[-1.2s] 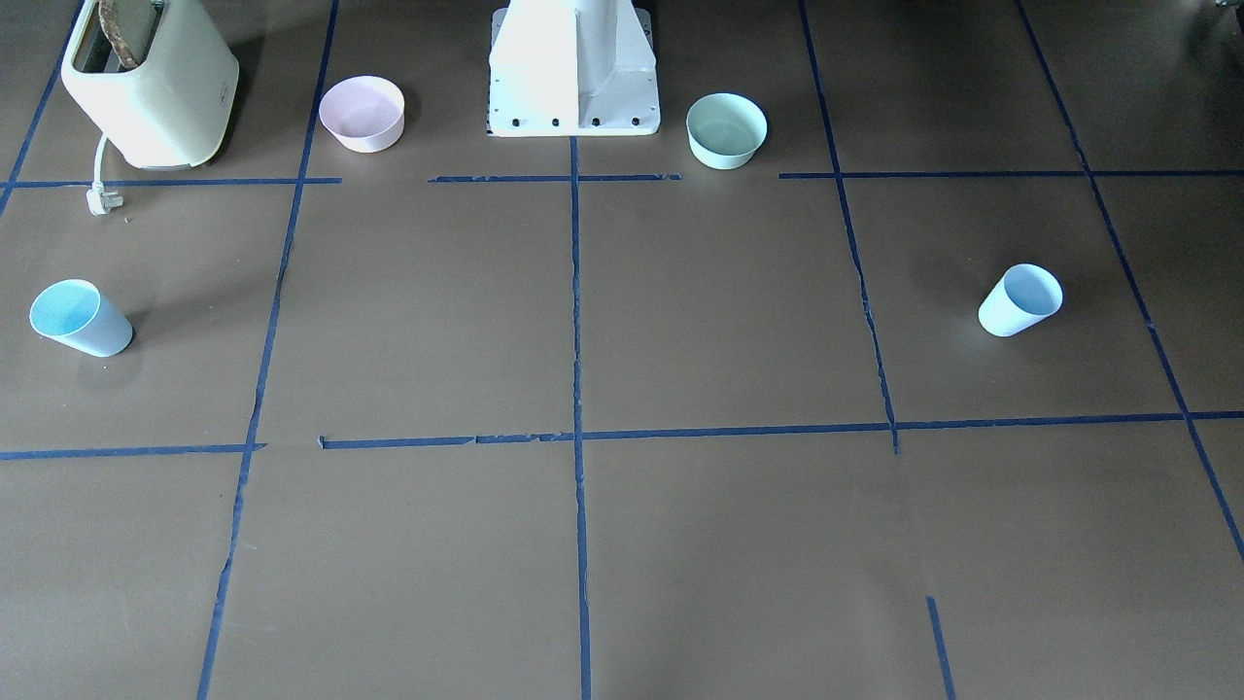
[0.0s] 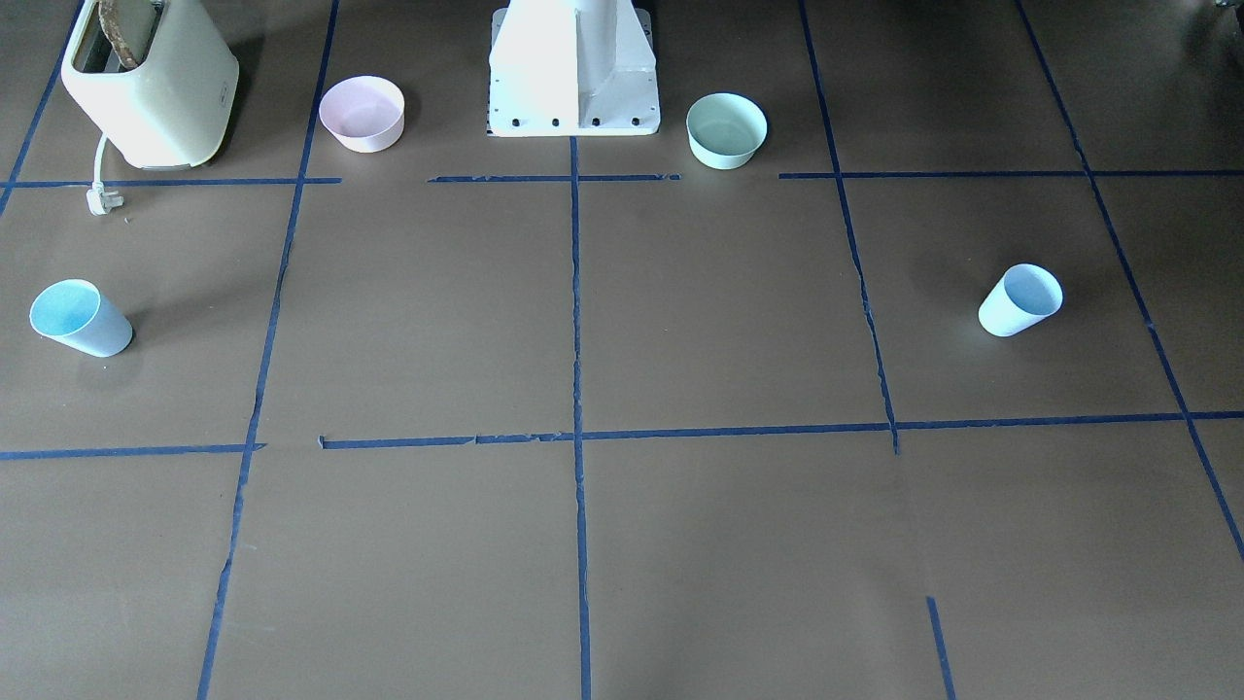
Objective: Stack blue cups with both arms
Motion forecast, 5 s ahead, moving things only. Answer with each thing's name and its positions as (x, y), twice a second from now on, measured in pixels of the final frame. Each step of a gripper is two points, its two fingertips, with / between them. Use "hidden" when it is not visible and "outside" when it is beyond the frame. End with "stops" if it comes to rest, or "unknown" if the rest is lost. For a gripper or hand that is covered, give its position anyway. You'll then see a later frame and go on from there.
light blue cup: (1020, 299) (1020, 299) (1020, 299) (1020, 299) (1020, 299) (1020, 299) (1014, 294) (1005, 286) (895, 266) (766, 274) (640, 297)
robot's left gripper: outside outside outside/(1239, 222) (1159, 233)/(1098, 237) (1108, 268)/(1048, 274) (1076, 287)/(1018, 293) (1061, 291)/(1018, 296) (1022, 283)/(1020, 283) (942, 261)/(939, 261) (728, 249)/(726, 249) (620, 292)/(618, 293)

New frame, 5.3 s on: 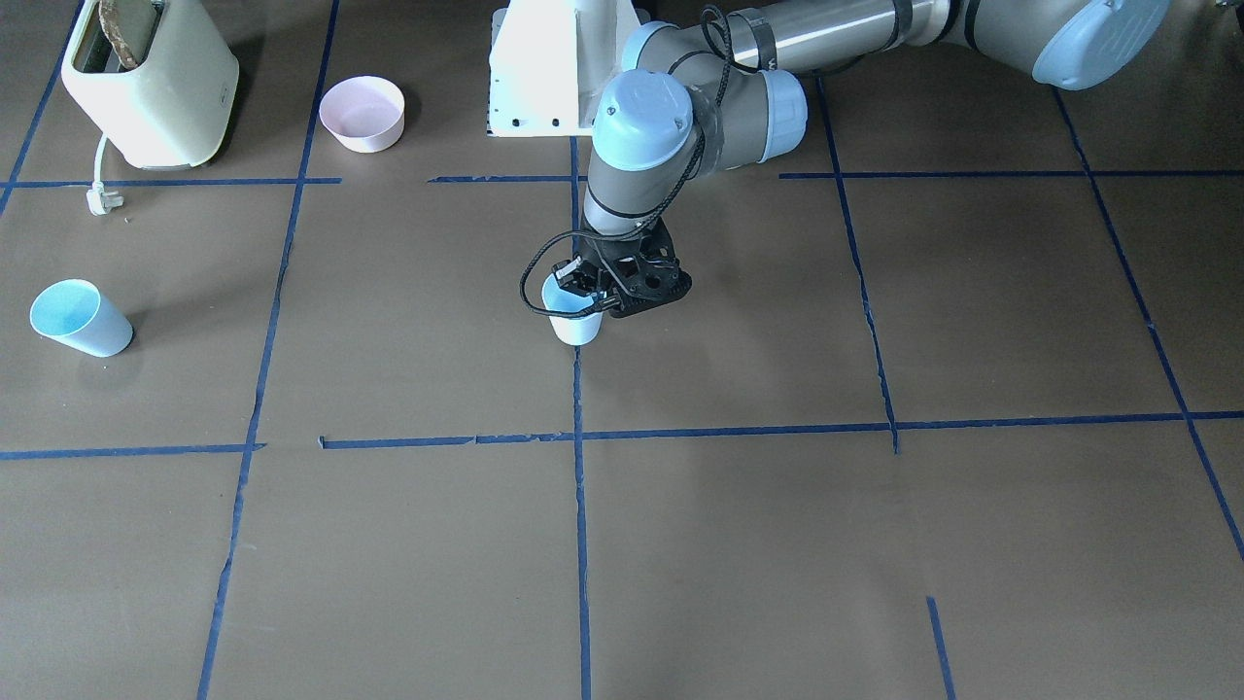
light blue cup: (80, 317) (80, 317) (80, 317) (80, 317) (80, 317) (80, 317) (84, 316) (88, 316) (96, 311) (141, 294) (340, 284)
robot's left gripper: (601, 298)/(599, 298) (608, 294)/(591, 299) (627, 279)/(568, 294) (680, 240)/(613, 256) (787, 173)/(716, 185) (856, 144)/(784, 155) (860, 143)/(787, 154) (861, 143)/(789, 154) (866, 144)/(793, 156) (923, 160)/(847, 168) (1028, 185)/(946, 189)
robot's right gripper: outside outside outside outside outside (61, 305)/outside (85, 320)/(19, 319) (79, 326)/(42, 326) (81, 313)/(79, 313) (132, 300)/(130, 300) (355, 284)/(352, 284)

